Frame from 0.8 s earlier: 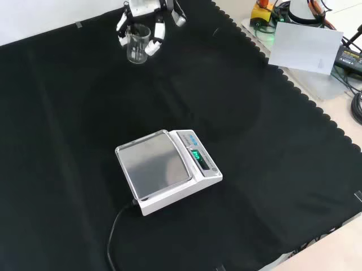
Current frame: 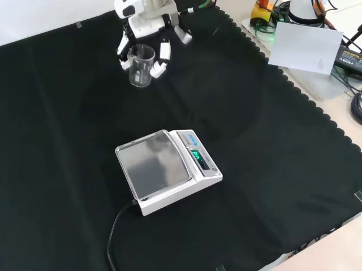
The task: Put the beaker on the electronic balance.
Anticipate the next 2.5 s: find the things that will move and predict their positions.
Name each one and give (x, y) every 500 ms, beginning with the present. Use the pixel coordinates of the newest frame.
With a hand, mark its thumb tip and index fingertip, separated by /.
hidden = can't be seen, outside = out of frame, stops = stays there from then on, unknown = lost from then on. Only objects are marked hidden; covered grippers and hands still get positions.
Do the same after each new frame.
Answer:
clear glass beaker: (141, 66) (147, 85) (153, 113) (155, 134) (156, 148) (157, 153)
white robot hand: (154, 74)/(126, 67) (162, 92)/(132, 88) (169, 121)/(137, 120) (171, 141)/(139, 141) (174, 154)/(135, 156) (177, 158)/(121, 161)

